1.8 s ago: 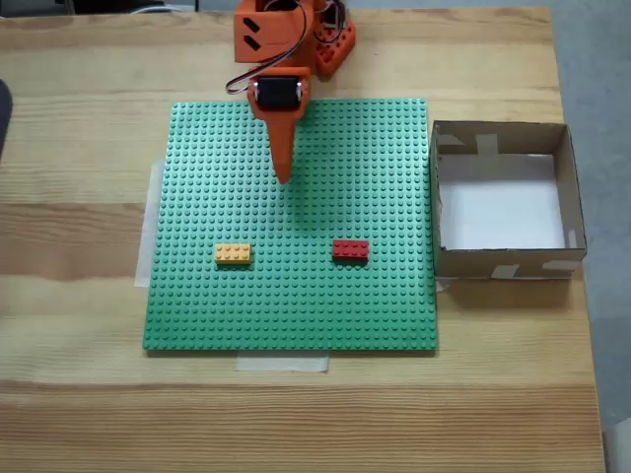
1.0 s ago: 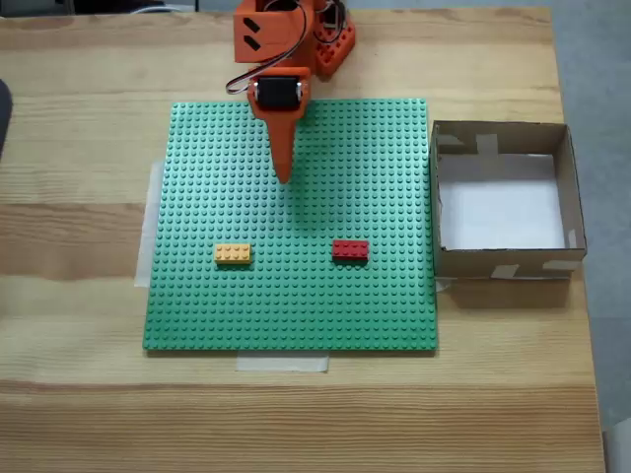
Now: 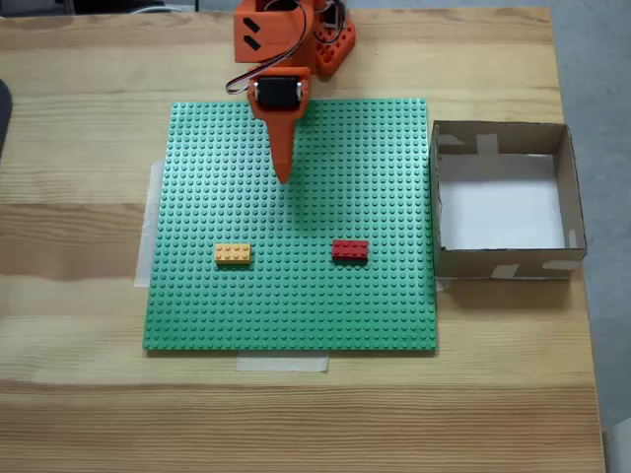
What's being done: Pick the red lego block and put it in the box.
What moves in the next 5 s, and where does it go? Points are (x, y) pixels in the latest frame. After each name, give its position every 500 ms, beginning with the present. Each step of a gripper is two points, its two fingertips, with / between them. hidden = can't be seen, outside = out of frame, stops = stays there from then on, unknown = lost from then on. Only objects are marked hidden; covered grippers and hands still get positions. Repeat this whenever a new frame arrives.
orange robot gripper: (283, 182)/(284, 180) (283, 182)/(284, 180) (283, 182)/(284, 180) (283, 182)/(284, 180) (287, 179)/(287, 176) (295, 167)/(295, 164) (313, 166)/(313, 163) (339, 200)/(338, 197) (350, 235)/(349, 230) (354, 272)/(347, 233) (356, 277)/(349, 243)

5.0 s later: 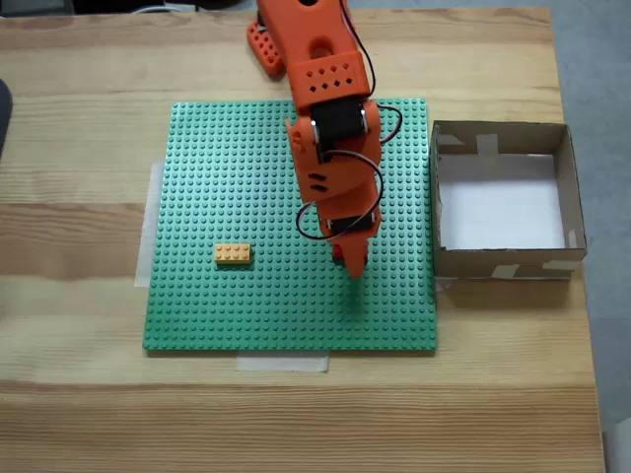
red lego block: (350, 250) (347, 238) (345, 225) (342, 213) (393, 137) (434, 144) (472, 172) (510, 199) (518, 209) (519, 214) (519, 219)
orange robot gripper: (356, 277)/(349, 243) (353, 259)/(347, 232) (349, 241)/(344, 220) (346, 224)/(342, 208) (402, 146)/(395, 134) (444, 152)/(435, 141) (482, 179)/(471, 168) (520, 206)/(508, 196) (484, 206)/(473, 193) (430, 199)/(420, 183) (377, 192)/(367, 173)

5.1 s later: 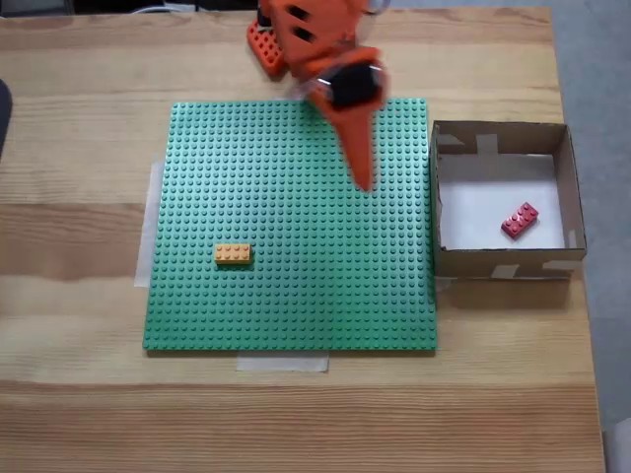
orange robot gripper: (366, 190)/(356, 171) (267, 144)/(270, 142) (276, 169)/(278, 167) (279, 181)/(280, 179) stops

